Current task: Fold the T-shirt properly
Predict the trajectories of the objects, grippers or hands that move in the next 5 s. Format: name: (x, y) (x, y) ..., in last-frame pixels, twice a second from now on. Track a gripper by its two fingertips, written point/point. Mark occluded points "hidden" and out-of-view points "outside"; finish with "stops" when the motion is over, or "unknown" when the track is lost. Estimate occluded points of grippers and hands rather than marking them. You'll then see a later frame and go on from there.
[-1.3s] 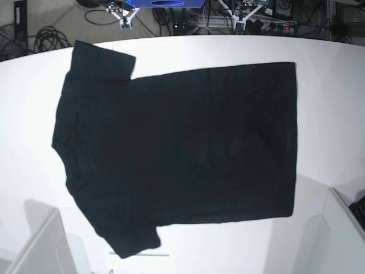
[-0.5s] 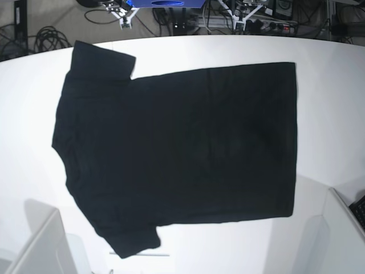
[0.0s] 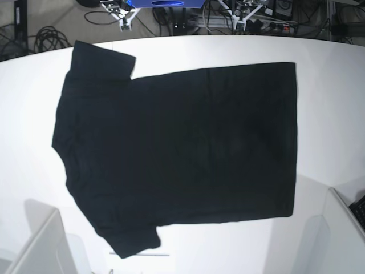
robot's left gripper: (235, 11)/(235, 11) (235, 8)/(235, 8) outside outside (289, 27)/(288, 27) (296, 50)/(296, 50) (321, 60)/(303, 61) (317, 64)/(301, 68) (317, 65)/(302, 69) (299, 71)/(285, 77) (289, 76)/(288, 76)
robot's right gripper: (131, 10)/(130, 10) (127, 10)/(127, 10) outside outside (57, 28)/(57, 27) (57, 69)/(56, 69) (67, 84)/(49, 77) (89, 70)/(72, 64) (83, 68)/(80, 67) stops

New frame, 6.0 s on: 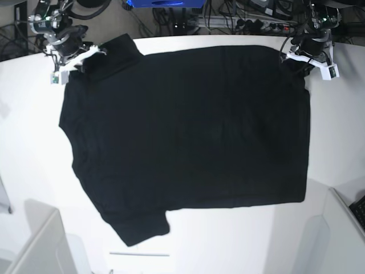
black T-shirt: (183, 132) (184, 135) (185, 146) (186, 153) stops
robot's left gripper: (299, 77)/(298, 77) (298, 86)/(297, 86) (303, 101)/(303, 101) (304, 103)/(303, 104) (315, 107)/(315, 107) (312, 114)/(312, 115) (312, 119)/(312, 119) (332, 128)/(317, 140) (344, 85)/(330, 97) (329, 76)/(317, 89) (315, 95)/(303, 107)
robot's right gripper: (87, 76)/(87, 76) (84, 102)/(83, 101) (85, 129)/(84, 129) (90, 143)/(89, 143) (102, 155)/(102, 155) (103, 157)/(102, 157) (103, 157)/(102, 157) (90, 164)/(83, 161) (79, 123)/(66, 108) (74, 120)/(65, 105) (75, 126)/(67, 111)

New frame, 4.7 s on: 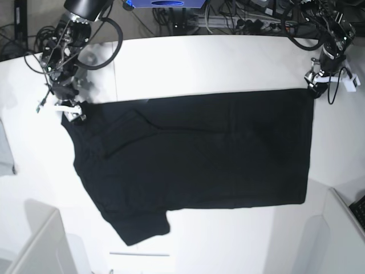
black T-shirt: (187, 156) (187, 156) (188, 151) (191, 136) (193, 121) (193, 118) stops
robot's left gripper: (324, 84)/(312, 97) (311, 101)/(302, 110) (306, 103)/(306, 104) (317, 85)/(316, 86) (318, 71)/(318, 71) (318, 67)/(317, 68) (335, 74)/(319, 83) (353, 98)/(345, 102) (357, 96)/(357, 96) outside/(364, 90) outside/(362, 91)
robot's right gripper: (76, 123)/(68, 108) (75, 128)/(66, 113) (70, 116)/(69, 115) (74, 93)/(73, 92) (74, 73)/(73, 72) (76, 70)/(76, 69) (62, 72)/(56, 63) (86, 132)/(75, 126) (116, 185)/(101, 178) (111, 199)/(93, 194) (125, 194)/(107, 190)

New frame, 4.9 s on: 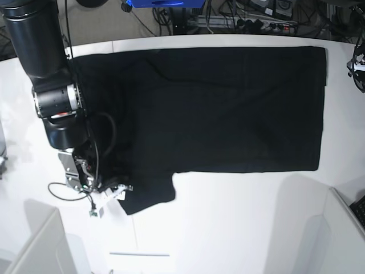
black T-shirt: (193, 116) (193, 116) (193, 116) (193, 116) (193, 116) (193, 116) (193, 117) (192, 117) (191, 114) (190, 109) (191, 102)
robot's left gripper: outside/(362, 91) outside/(361, 94) (364, 129)/(346, 139) (336, 159)/(319, 168) (324, 165)/(307, 173) (319, 167)/(307, 173) (311, 167)/(310, 167) (319, 164)/(318, 164) (314, 160)/(314, 160) (331, 149)/(330, 149) (331, 143)/(330, 144)
robot's right gripper: (123, 196)/(104, 192) (121, 192)/(108, 189) (116, 190)/(115, 190) (116, 191)/(115, 190) (116, 190)/(115, 190) (116, 190)/(115, 190) (115, 191)/(115, 191) (111, 194)/(111, 193) (104, 193)/(103, 192) (100, 186)/(99, 186) (93, 171)/(92, 171)

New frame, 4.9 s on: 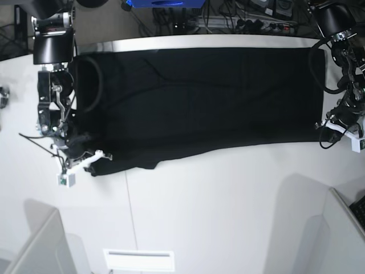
black T-shirt: (191, 103) (190, 97) (193, 92) (195, 88) (196, 87) (197, 87) (198, 86) (198, 91) (199, 111) (199, 118) (199, 118)
robot's left gripper: (330, 142)/(329, 142) (329, 131)/(328, 131) (335, 122)/(334, 122) (334, 112)/(334, 112) (332, 99)/(331, 99) (339, 96)/(328, 97) (347, 93)/(335, 97) (314, 92)/(313, 92) (313, 123)/(313, 123) (324, 126)/(324, 126) (347, 108)/(330, 121)
robot's right gripper: (92, 175)/(91, 175) (82, 159)/(81, 158) (80, 139)/(80, 138) (83, 119)/(83, 119) (85, 98)/(85, 97) (90, 97)/(83, 95) (93, 106)/(88, 104) (88, 103)/(88, 103) (88, 134)/(88, 134) (80, 151)/(80, 151) (82, 141)/(82, 141)

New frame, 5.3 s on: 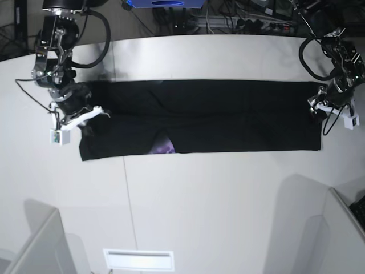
black T-shirt: (199, 118) (199, 118) (209, 115) (210, 115) (199, 116) (188, 116) (184, 116) (181, 116) stops
robot's left gripper: (329, 115)/(312, 124) (316, 119)/(313, 121) (326, 120)/(325, 120) (324, 122)/(322, 122) (283, 122)/(281, 122) (245, 126)/(243, 126) (231, 124)/(229, 124) (218, 127)/(216, 127) (212, 127)/(210, 127) (218, 125)/(202, 124) (186, 136)/(168, 131)
robot's right gripper: (91, 138)/(91, 138) (97, 136)/(97, 136) (97, 130)/(97, 130) (97, 131)/(97, 131) (97, 131)/(97, 131) (97, 130)/(97, 130) (97, 130)/(97, 130) (99, 130)/(99, 130) (99, 130)/(99, 130) (99, 130)/(99, 130) (87, 131)/(87, 131)

